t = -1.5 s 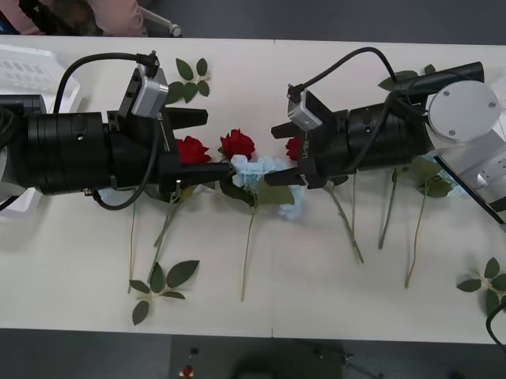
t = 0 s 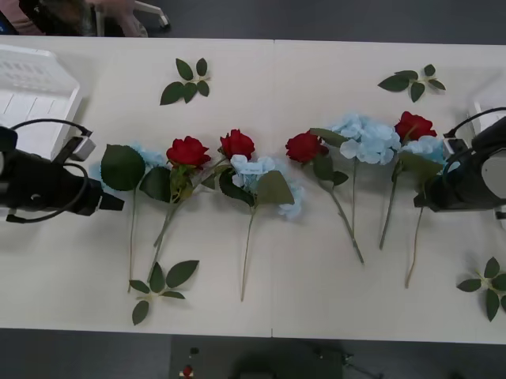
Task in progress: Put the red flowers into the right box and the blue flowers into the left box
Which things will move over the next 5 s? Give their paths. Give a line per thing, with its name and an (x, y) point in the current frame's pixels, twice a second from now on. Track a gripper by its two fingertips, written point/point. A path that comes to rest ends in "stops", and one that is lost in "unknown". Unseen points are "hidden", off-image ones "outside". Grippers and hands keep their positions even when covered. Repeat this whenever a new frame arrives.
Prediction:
blue hydrangea: (131, 188) (136, 187) (141, 186) (71, 128) (39, 129) (16, 144) (11, 147) (11, 147) hidden hidden (11, 147)
blue hydrangea: (427, 183) (425, 176) (423, 170) (405, 111) (357, 78) (302, 53) (266, 45) (252, 43) (250, 44) stops
robot's left gripper: (120, 205)/(89, 198) (147, 201)/(113, 191) (141, 188)/(127, 186) (100, 150)/(100, 150) outside outside (99, 122)/(66, 104) (261, 170)/(238, 147) (229, 182)/(212, 142) (185, 167)/(177, 133) (253, 148)/(242, 132)
robot's right gripper: (420, 203)/(459, 202) (411, 203)/(432, 205) (419, 190)/(419, 190) (397, 142)/(397, 142) (309, 74)/(309, 73) (263, 43)/(263, 43) (228, 52)/(229, 52) (211, 38)/(211, 38) (215, 38)/(215, 37) stops

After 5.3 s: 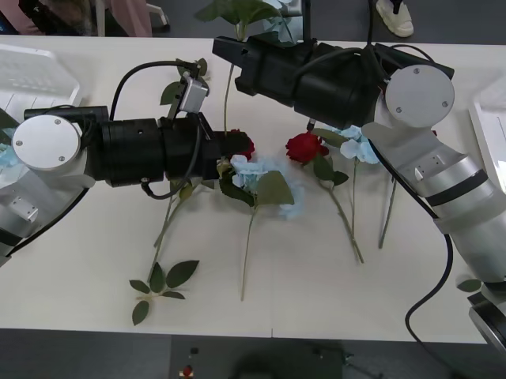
blue hydrangea: (11, 147) hidden hidden (11, 147) (11, 139) (11, 136) (11, 136) hidden hidden (11, 136) (11, 136)
blue hydrangea: (247, 46) (233, 47) hidden hidden (9, 175) (13, 173) stops
blue hydrangea: (357, 154) (357, 154) (357, 154) (357, 154) (353, 150) (349, 141) (348, 135) stops
red rose: (402, 156) (402, 156) (402, 156) (402, 156) (394, 155) (385, 142) (402, 119) hidden hidden hidden hidden
red rose: (180, 182) (180, 182) (180, 182) (180, 182) (180, 182) (180, 182) (180, 182) (180, 182) (181, 182) (182, 172) (196, 124)
robot's left gripper: (248, 141)/(247, 140) (211, 137)/(211, 137) outside outside outside outside (16, 77)/outside (144, 186)/(123, 164) (190, 184)/(166, 167) (190, 183)/(182, 177) (191, 97)/(190, 97)
robot's right gripper: (215, 40)/(215, 40) (211, 44)/(221, 41) (211, 76)/(228, 74) (359, 151)/(387, 161) (377, 171)/(406, 176) (367, 151)/(380, 154) (378, 149)/(378, 149) outside outside outside (467, 136)/(495, 132)

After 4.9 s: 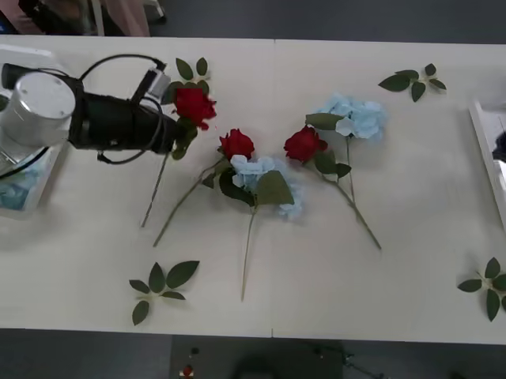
red rose: (182, 136) (251, 77) (294, 42) (299, 43) (302, 39) (388, 42) (444, 60) (480, 89) (500, 109) (498, 114) hidden
red rose: (217, 169) (217, 169) (217, 169) (217, 169) (217, 169) (217, 169) (217, 169) (217, 170) (215, 167) (220, 117) (263, 47)
robot's left gripper: (187, 130)/(187, 130) outside (305, 13)/(305, 13) (305, 12)/(305, 12) outside (173, 78)/(167, 73) (170, 191)/(155, 164) (218, 179)/(201, 152) (223, 168)/(215, 155) (220, 131)/(220, 131) outside
robot's right gripper: (497, 154)/outside (397, 94)/(420, 87) (329, 115)/(348, 107) (260, 125)/(273, 117) (258, 120)/(259, 120) (290, 124)/(290, 123) outside outside outside (436, 151)/(468, 151) (325, 162)/(352, 164)

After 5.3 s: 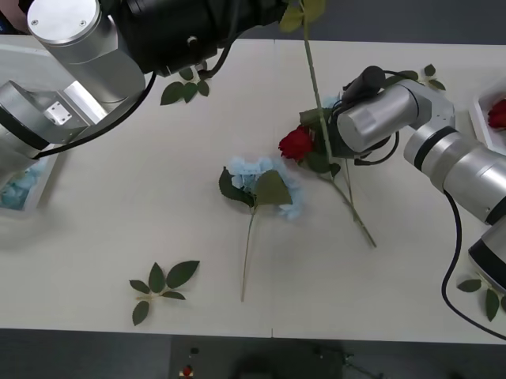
red rose: (308, 41) (313, 41) (313, 41) (313, 41) (313, 41) (312, 41) (312, 41) (323, 43) (503, 25) hidden hidden
robot's left gripper: outside outside outside outside outside outside outside outside (187, 129)/(181, 116) (226, 218)/(202, 198) (270, 228)/(242, 209)
robot's right gripper: (319, 148)/(344, 151) (326, 141)/(355, 142) (371, 78)/(398, 78) (355, 97)/(376, 99) (328, 97)/(351, 98) (301, 92)/(318, 93) (292, 101)/(292, 101) (306, 109)/(307, 109) outside outside outside

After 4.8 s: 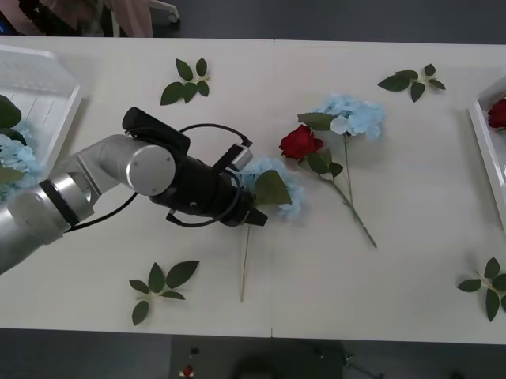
blue hydrangea: (260, 201) (263, 201) (267, 202) (81, 96) (41, 82) (38, 90) (36, 99) stops
blue hydrangea: (345, 133) (345, 133) (345, 133) (345, 133) (368, 103) (396, 65) (425, 28) (335, 16) (257, 12) (211, 13) (165, 14)
robot's left gripper: (263, 218)/(235, 202) (274, 226)/(253, 211) (259, 214)/(259, 214) (105, 131)/(105, 131) outside outside outside (177, 108)/(161, 97) (285, 116)/(263, 105) (277, 112)/(267, 106) (245, 99)/(245, 99)
robot's right gripper: outside outside (453, 163)/(480, 163) (361, 151)/(386, 150) (340, 158)/(361, 158) (348, 152)/(348, 152) (419, 46)/(420, 46) (323, 28)/(323, 28) (236, 33)/(236, 33) (207, 27)/(207, 27) (210, 21)/(211, 21)

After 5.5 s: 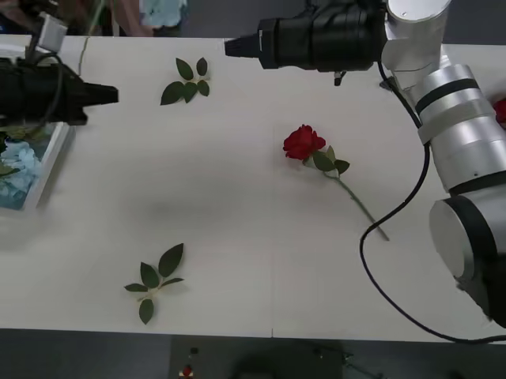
blue hydrangea: (119, 16) (12, 39) hidden hidden hidden (75, 136) (75, 137) (75, 140) (79, 145) (82, 150) (81, 150)
red rose: (325, 165) (325, 165) (325, 165) (328, 162) (336, 153) (343, 144) hidden hidden hidden hidden hidden
robot's left gripper: (110, 94)/(110, 94) outside outside outside outside (58, 149)/(38, 117) (52, 140)/(29, 107) (74, 110)/(63, 62) (92, 155)/(106, 117) (84, 162)/(89, 141) (101, 136)/(101, 135)
robot's right gripper: (228, 47)/(249, 46) (340, 134)/(357, 112) (320, 154)/(336, 126) (326, 187)/(344, 161) (320, 166)/(325, 159) (319, 157)/(320, 157) (454, 72)/(455, 72) outside outside outside (383, 66)/(406, 61)

